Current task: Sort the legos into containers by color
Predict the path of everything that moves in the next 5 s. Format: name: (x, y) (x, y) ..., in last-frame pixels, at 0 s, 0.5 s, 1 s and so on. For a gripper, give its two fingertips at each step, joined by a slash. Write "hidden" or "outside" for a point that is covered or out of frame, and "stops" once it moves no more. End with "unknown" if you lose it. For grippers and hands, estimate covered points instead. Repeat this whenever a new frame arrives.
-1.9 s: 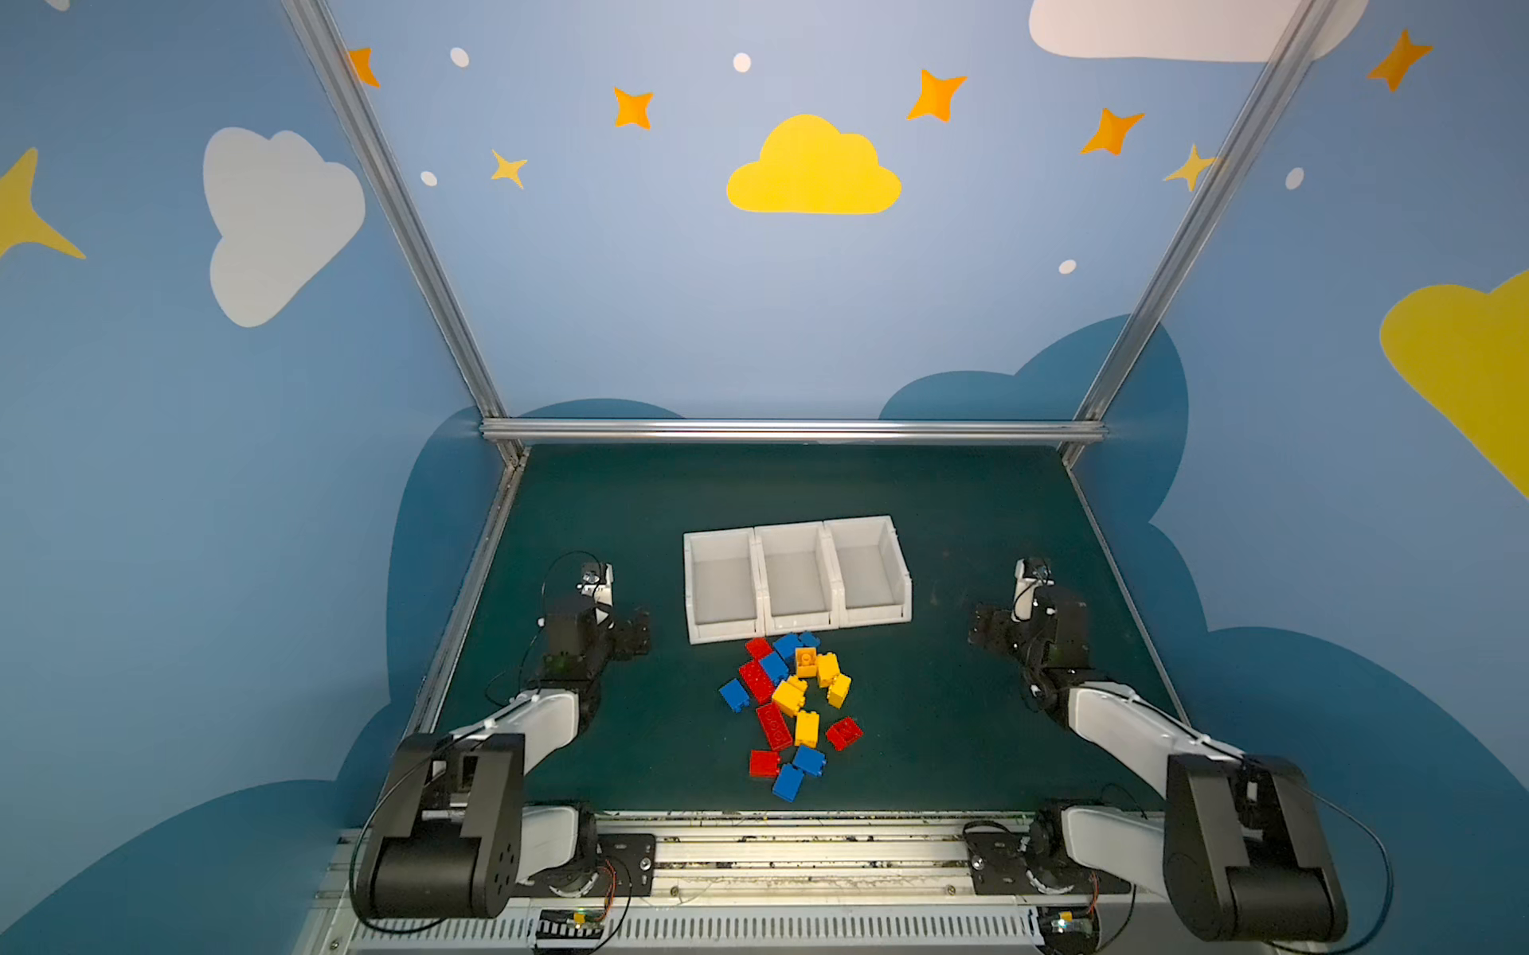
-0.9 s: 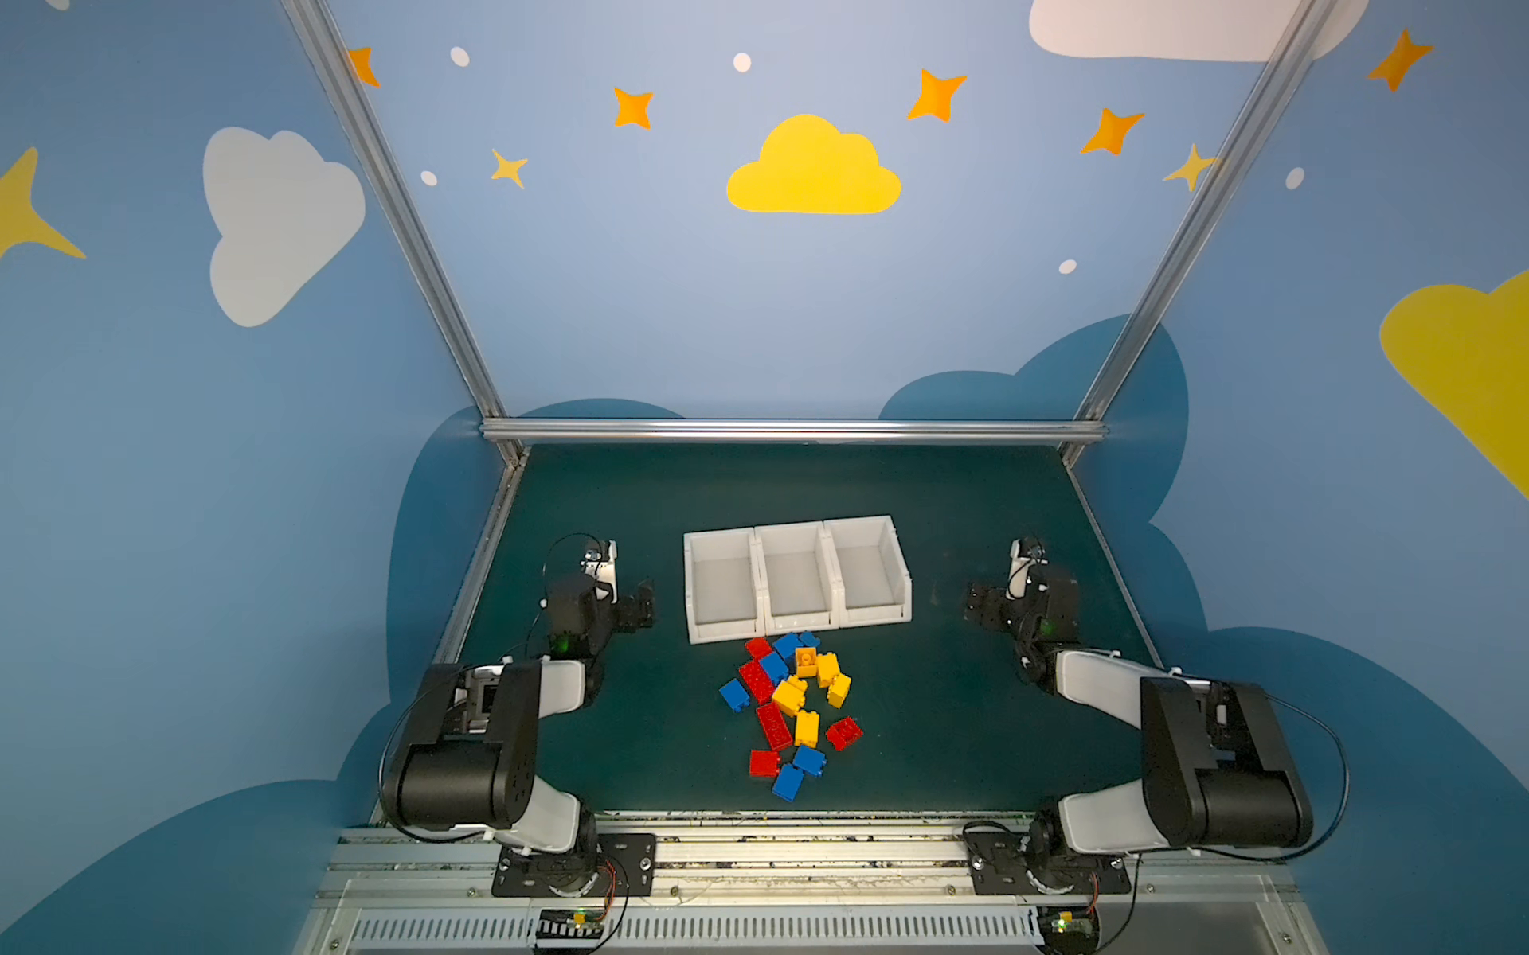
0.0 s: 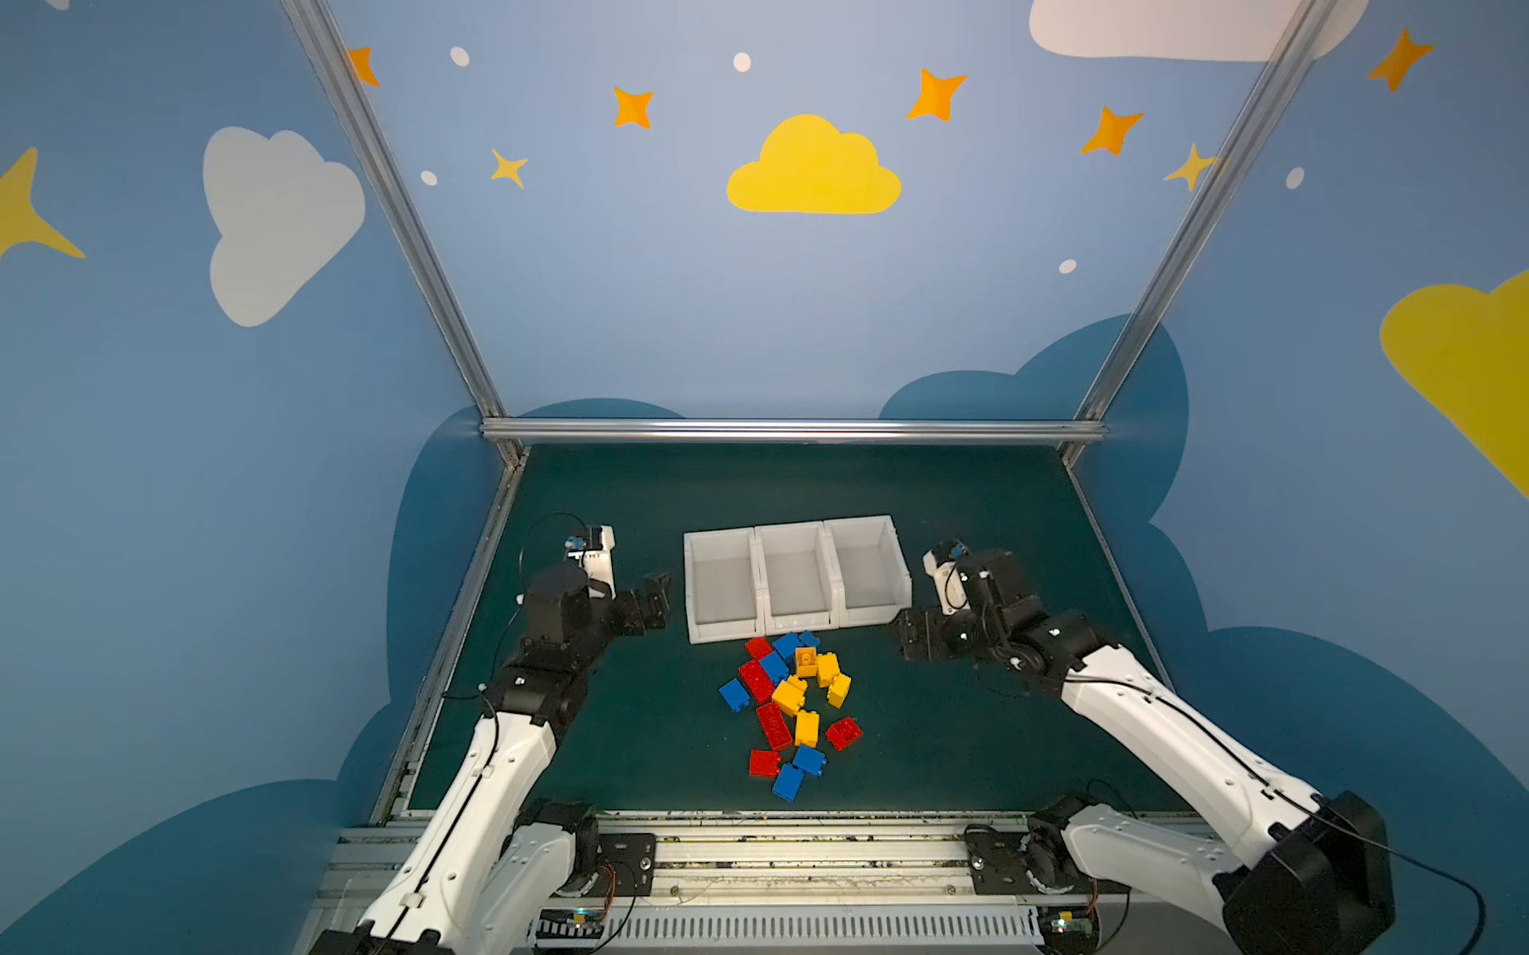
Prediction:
left gripper: (666, 580)/(666, 623) (696, 619)/(688, 662) (700, 621)/(690, 666) stops
right gripper: (901, 614)/(901, 657) (840, 651)/(842, 692) (838, 660)/(846, 692) (839, 666)/(851, 692) (837, 669)/(852, 692) (841, 669)/(857, 692) (855, 664)/(870, 690) (835, 669)/(846, 693) (827, 676)/(842, 698) (839, 650)/(849, 674) (860, 560)/(864, 590)

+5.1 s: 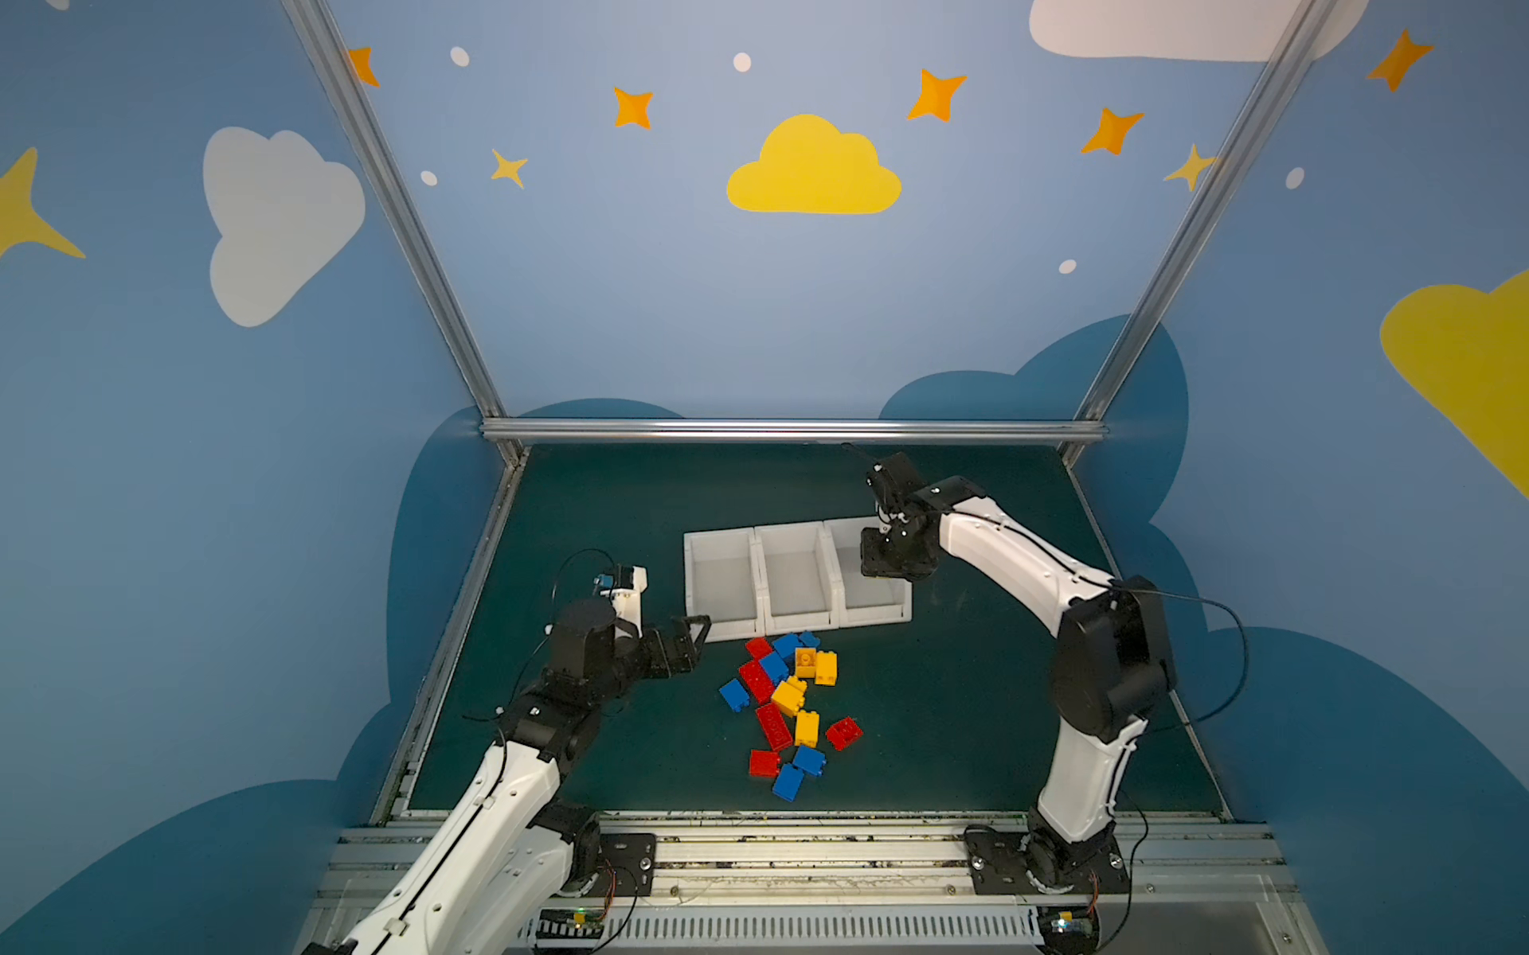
left gripper: (710, 618)/(693, 664) (718, 630)/(702, 675) (743, 646)/(726, 689) (783, 658)/(761, 694) (791, 655)/(767, 682) (791, 658)/(768, 681) (793, 662)/(772, 685) (791, 660)/(772, 682) (796, 636)/(777, 660) (813, 583)/(797, 611) (806, 579)/(790, 612)
right gripper: (865, 542)/(867, 573) (864, 543)/(867, 576) (882, 552)/(882, 588) (915, 589)/(912, 626) (922, 597)/(917, 637) (923, 598)/(918, 639) (925, 605)/(920, 645) stops

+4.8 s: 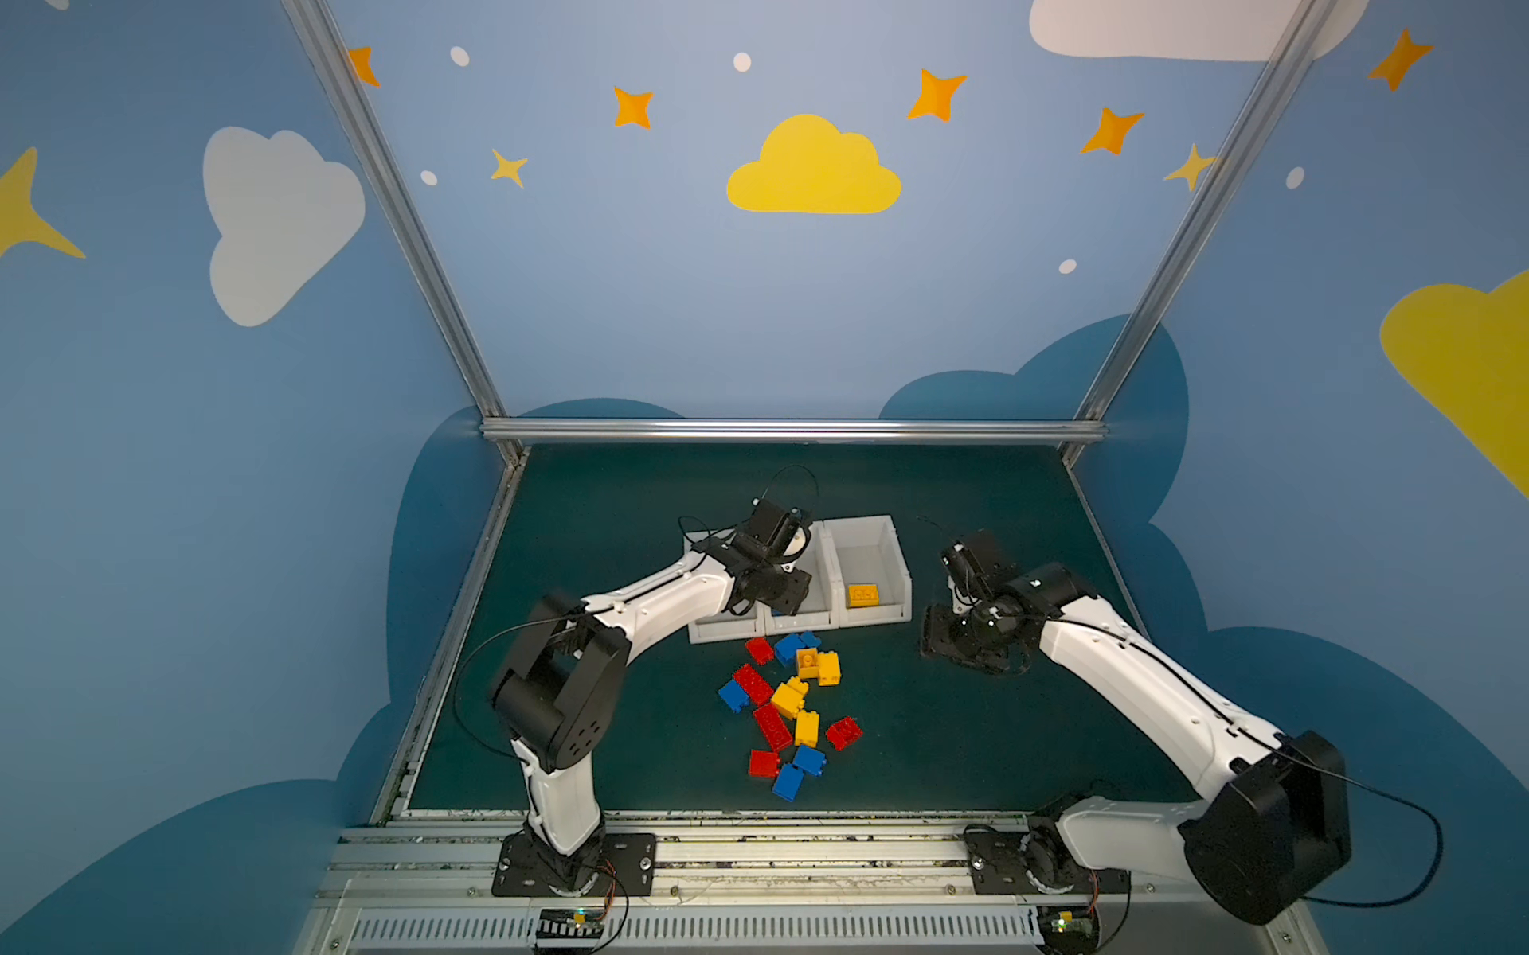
long red lego brick: (774, 726) (774, 726) (774, 726) (774, 726) (774, 726) (772, 726) (762, 670) (746, 577) (734, 582) (724, 578) (719, 571)
left gripper: (810, 583)/(793, 611) (800, 573)/(786, 614) (731, 602)/(723, 645) (681, 625)/(678, 671) (669, 637)/(669, 685) (671, 637)/(671, 685) (669, 638)/(669, 686) (664, 640)/(664, 688) (671, 646)/(671, 694) (679, 651)/(678, 698) (691, 653)/(689, 701)
right gripper: (929, 609)/(922, 652) (929, 611)/(922, 654) (829, 656)/(835, 694) (759, 691)/(778, 723) (750, 709)/(781, 728) (754, 719)/(781, 723) (749, 661)/(772, 669) (739, 556)/(756, 583) (732, 562)/(742, 591) (731, 561)/(737, 592) (778, 565)/(780, 603)

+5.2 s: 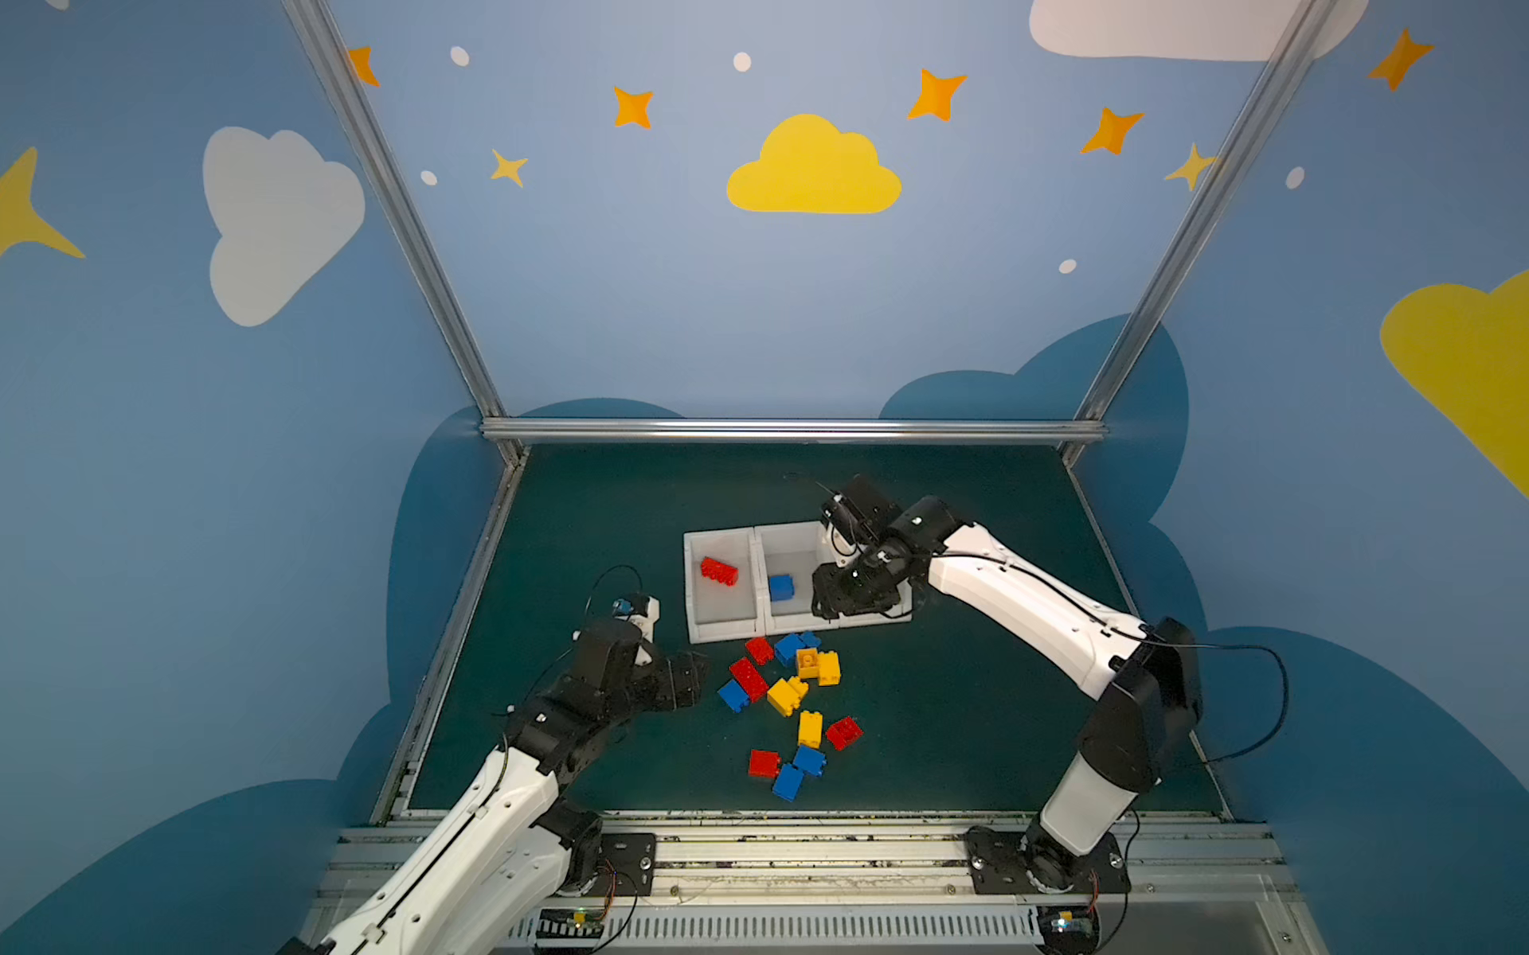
yellow lego brick: (781, 700) (781, 700) (781, 700) hidden hidden hidden hidden hidden hidden (846, 563) (846, 563)
left gripper: (698, 654)/(695, 702) (761, 665)/(747, 708) (809, 677)/(790, 712) (808, 684)/(787, 714) (805, 685)/(786, 714) (844, 631)/(823, 660) (879, 574)/(860, 598) (876, 556)/(859, 585) (867, 544)/(852, 579) (818, 555)/(805, 597) (729, 604)/(722, 649)
right gripper: (817, 575)/(817, 616) (848, 606)/(848, 646) (863, 605)/(862, 646) (873, 608)/(871, 651) (879, 609)/(876, 652) (908, 603)/(906, 644) (960, 635)/(956, 679) (957, 640)/(953, 684) (945, 640)/(942, 683) (906, 635)/(903, 676) (826, 635)/(830, 673)

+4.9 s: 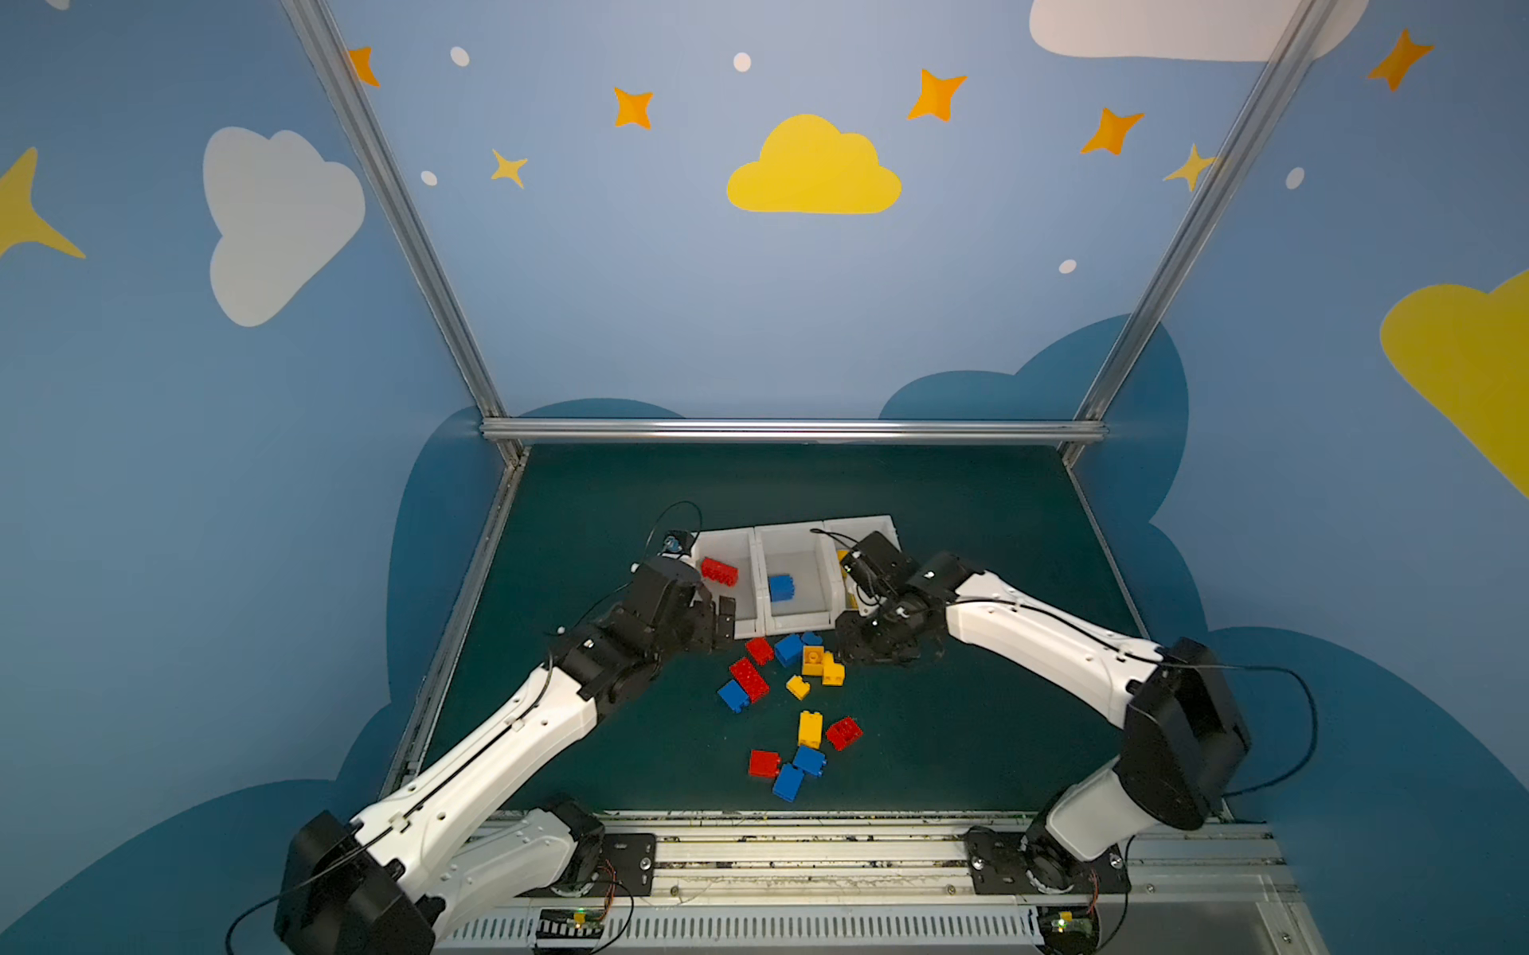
yellow lego brick: (810, 728) (810, 728) (810, 728) (810, 727) (811, 722) (817, 688) hidden (882, 561) (874, 569) stops
left gripper: (733, 602)/(726, 647) (710, 614)/(705, 657) (702, 616)/(698, 664) (690, 628)/(687, 676) (681, 637)/(678, 685) (683, 638)/(680, 686) (694, 641)/(690, 689) (707, 652)/(704, 699) (735, 669)/(726, 715) (789, 700)/(772, 744) (836, 736)/(813, 773)
right gripper: (836, 621)/(839, 661) (784, 690)/(796, 721) (788, 716)/(817, 738) (792, 719)/(820, 732) (797, 717)/(823, 725) (817, 650)/(837, 668) (873, 543)/(879, 573) (885, 534)/(886, 564) (917, 558)/(913, 592) (937, 582)/(930, 617) (939, 596)/(932, 630)

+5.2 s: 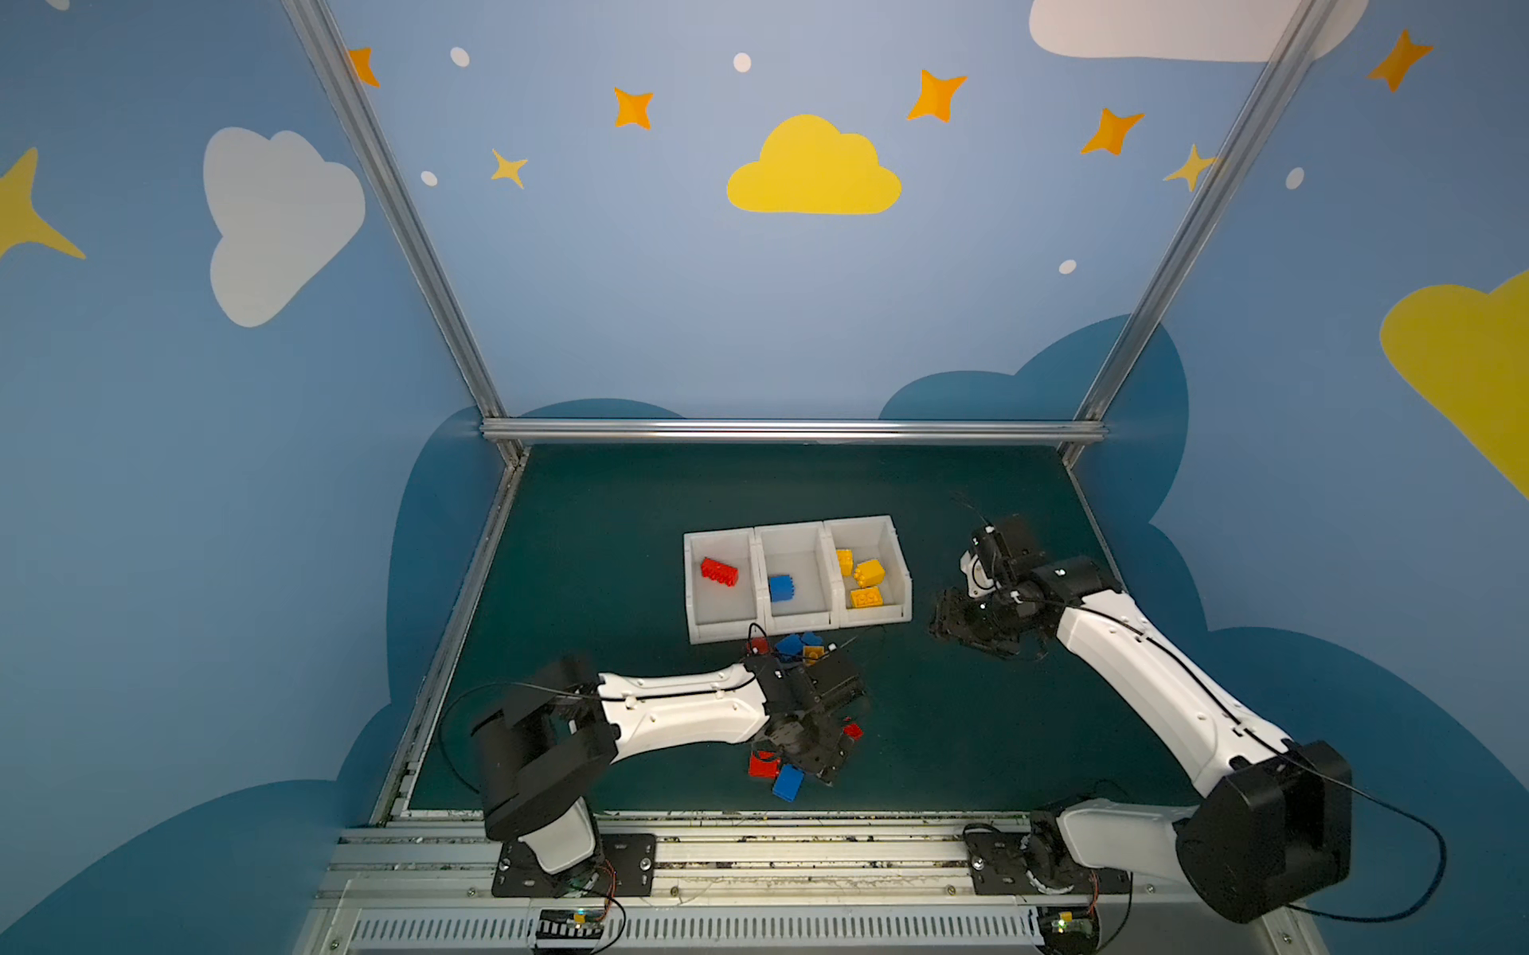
left gripper: (846, 747)/(822, 781) (841, 752)/(817, 778) (834, 752)/(815, 774) (833, 742)/(814, 766) (819, 626)/(801, 657) (818, 570)/(804, 597) (803, 561)/(793, 599) (736, 602)/(729, 647) (695, 650)/(693, 696) (685, 667)/(685, 713) (686, 671)/(686, 719)
right gripper: (939, 599)/(932, 633) (939, 604)/(932, 637) (939, 604)/(932, 637) (941, 604)/(934, 638) (944, 607)/(937, 640) (951, 609)/(941, 640) (953, 609)/(943, 642) (916, 605)/(910, 641) (850, 601)/(850, 639) (812, 610)/(819, 645) (798, 618)/(810, 652)

